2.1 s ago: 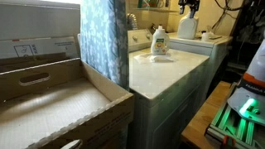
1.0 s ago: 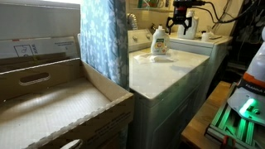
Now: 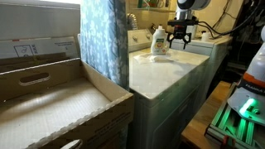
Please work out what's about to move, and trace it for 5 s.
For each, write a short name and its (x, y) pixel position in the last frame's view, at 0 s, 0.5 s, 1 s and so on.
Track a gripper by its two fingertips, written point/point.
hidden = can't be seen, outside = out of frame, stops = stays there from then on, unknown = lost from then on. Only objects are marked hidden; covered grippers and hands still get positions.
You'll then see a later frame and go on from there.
translucent plastic cap: (174, 54) (174, 54) (174, 54) (174, 54) (174, 54) (174, 54) (173, 54) (174, 53) (179, 49) (188, 41) (190, 35)
gripper: (184, 49)/(171, 48) (181, 52)/(169, 50) (180, 55)/(168, 53) (179, 58)/(168, 55) (178, 58)/(169, 56) (179, 58)/(168, 56) (176, 59)/(169, 57) (176, 59)/(169, 57) (183, 55)/(176, 54) (193, 42)/(185, 43) (194, 37)/(187, 39)

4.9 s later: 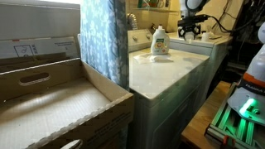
translucent plastic cap: (189, 38) (191, 26) (191, 19) (191, 17) (190, 15) (189, 14) (188, 12) hidden hidden hidden hidden
gripper: (193, 40)/(185, 41) (199, 23)/(191, 25) (200, 9)/(193, 12) (200, 8)/(193, 10) (201, 2)/(194, 3) (199, 4)/(192, 4) (197, 3)/(191, 4) (196, 8)/(190, 8) (196, 10)/(190, 11) stops

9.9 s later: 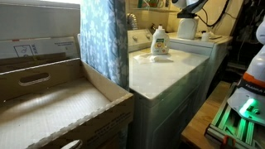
white plastic cap: (205, 37) (205, 37) (205, 37) (205, 37) (205, 37) (205, 37) (205, 37) (205, 37) (205, 37) (202, 37) (197, 34)
gripper: (200, 8)/(190, 9) (202, 4)/(192, 4) (208, 1)/(197, 2) outside/(202, 3) (219, 10)/(206, 15) (220, 20)/(207, 25) (215, 26)/(204, 30) (210, 30)/(200, 33) (205, 33)/(196, 36) (200, 35)/(196, 36) (194, 34)/(192, 35)

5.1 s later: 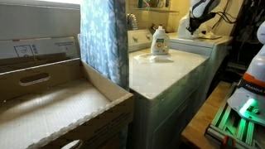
white plastic cap: (196, 34) (190, 34) (184, 35) (181, 41) (178, 48) (178, 51) (176, 52) (173, 52) (172, 51) (172, 49) (171, 49)
gripper: (193, 34)/(192, 34) (191, 32)/(190, 33) (179, 35)/(178, 35) (176, 46)/(175, 47) (175, 49)/(175, 50) (175, 52)/(175, 53) (174, 52)/(174, 54) (171, 51)/(170, 56) (170, 49)/(169, 54) (170, 49)/(170, 50) (170, 50)/(170, 51)

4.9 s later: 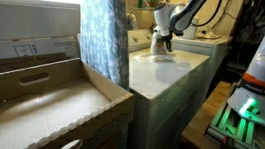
white plastic cap: (172, 49) (170, 50) (168, 51) (167, 52) (166, 52) stops
gripper: (170, 50)/(170, 51) (169, 51)/(169, 52) (167, 53)/(167, 54) (165, 52)/(168, 57) (160, 50)/(163, 58) (159, 46)/(159, 53) (160, 44)/(158, 51) (165, 42)/(159, 48) (174, 41)/(164, 45) (178, 42)/(167, 45) (180, 42)/(168, 44)

